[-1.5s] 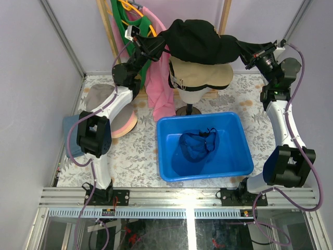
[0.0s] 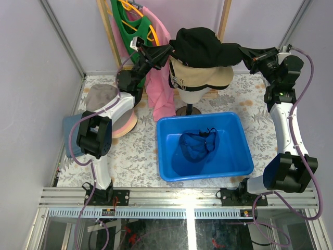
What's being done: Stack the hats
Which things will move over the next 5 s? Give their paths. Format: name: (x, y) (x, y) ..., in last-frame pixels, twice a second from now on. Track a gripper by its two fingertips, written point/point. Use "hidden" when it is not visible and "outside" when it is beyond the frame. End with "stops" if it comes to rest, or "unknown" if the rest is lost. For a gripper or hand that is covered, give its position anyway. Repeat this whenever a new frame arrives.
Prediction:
black cap: (203, 49) (202, 50) (200, 51) (199, 53) (199, 55) (199, 55) (198, 55) (198, 57) (197, 60) stops
robot's left gripper: (170, 44)/(168, 43) (170, 43)/(170, 43) (165, 54)/(165, 54) (167, 56)/(167, 56) (167, 60)/(167, 60) (167, 63)/(167, 63) (167, 56)/(167, 56) (164, 66)/(164, 66) (165, 68)/(165, 68) (166, 71)/(166, 71) (168, 68)/(167, 68)
robot's right gripper: (241, 48)/(241, 49) (241, 48)/(240, 48) (239, 50)/(239, 51) (239, 54)/(239, 54) (237, 60)/(237, 60) (236, 60)/(236, 61) (235, 58)/(235, 59) (232, 62)/(232, 63) (232, 66)/(232, 66) stops

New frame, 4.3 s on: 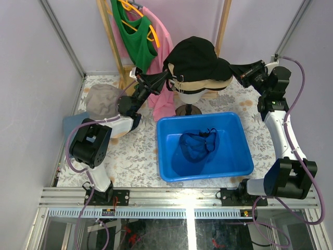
blue cap: (196, 152) (196, 152) (196, 152) (196, 152) (196, 152) (196, 152) (196, 152) (196, 152) (196, 152) (203, 146) (196, 145)
robot's left gripper: (166, 71)/(166, 71) (167, 69)/(167, 69) (169, 70)/(168, 68) (167, 68)/(164, 67) (154, 64)/(150, 62) (147, 84)/(144, 81) (159, 110)/(159, 107) (170, 127)/(173, 124) (173, 129)/(176, 126) (184, 124)/(188, 121) (190, 128)/(195, 121)
robot's right gripper: (231, 68)/(231, 69) (232, 68)/(232, 68) (234, 69)/(235, 72) (236, 72)/(238, 77) (247, 68)/(251, 74) (247, 99)/(252, 105) (222, 136)/(229, 141) (215, 140)/(224, 144) (216, 147)/(217, 147) (209, 133)/(209, 133) (193, 134)/(193, 134)

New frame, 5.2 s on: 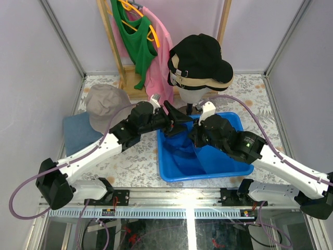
blue cap: (191, 145) (194, 142) (191, 143) (188, 141) (185, 140) (177, 121) (161, 84) (153, 55) (153, 34) (139, 28) (132, 23)
robot's left gripper: (188, 129)/(193, 121) (180, 137)/(184, 128) (175, 129)/(177, 119) (175, 131)/(177, 121) (182, 122)/(182, 122) (165, 88)/(165, 88) (130, 24)/(130, 24) outside outside outside outside
robot's right gripper: (189, 135)/(189, 135) (190, 131)/(190, 131) (188, 133)/(188, 133) (187, 135)/(187, 135) (183, 138)/(183, 138) (174, 124)/(175, 124) (160, 109)/(168, 104) (184, 69)/(193, 70) (172, 59)/(175, 67) (170, 60)/(167, 71) (153, 68)/(149, 80)

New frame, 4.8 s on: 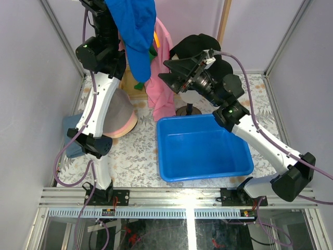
blue cap: (133, 22) (130, 25) (129, 25) (131, 22) (133, 23) (133, 23) (136, 27) (154, 20) (177, 23) (194, 28) (203, 33)
robot's left gripper: outside outside outside outside outside outside outside outside (135, 0)/(135, 0) (154, 20)/(154, 20) (166, 32)/(166, 32)
robot's right gripper: (164, 62)/(159, 74) (150, 65)/(144, 77) (144, 70)/(138, 83) (138, 75)/(132, 87) (140, 72)/(134, 82) (148, 69)/(145, 75) (155, 67)/(154, 69) (184, 44)/(183, 45) (213, 34)/(213, 34) (233, 33)/(233, 33) (240, 38)/(240, 38)

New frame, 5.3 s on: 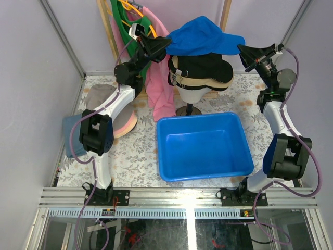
blue cap: (203, 39) (203, 42) (202, 46) (201, 50) (201, 53) (202, 56) stops
robot's left gripper: (169, 37)/(168, 36) (172, 39)/(170, 38) (172, 38)/(169, 36) (170, 45)/(169, 45) (172, 50)/(171, 50) (173, 56)/(173, 56) (175, 61)/(175, 61) (173, 63)/(171, 61) (158, 59)/(154, 56) (166, 56)/(164, 51) (167, 61)/(166, 55)
robot's right gripper: (239, 45)/(238, 45) (238, 50)/(238, 50) (235, 57)/(234, 57) (234, 63)/(233, 63) (233, 68)/(232, 68) (233, 73)/(232, 74) stops

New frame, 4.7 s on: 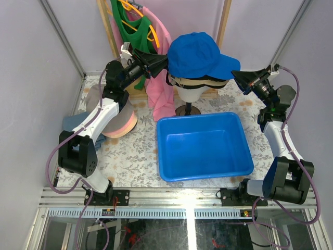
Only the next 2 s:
robot's left gripper: (167, 60)/(166, 55) (167, 61)/(167, 56) (167, 61)/(167, 56) (148, 54)/(147, 48) (113, 52)/(114, 46)
robot's right gripper: (231, 72)/(231, 72) (230, 75)/(230, 75) (230, 75)/(225, 86) (232, 76)/(229, 89) (261, 53)/(272, 66)

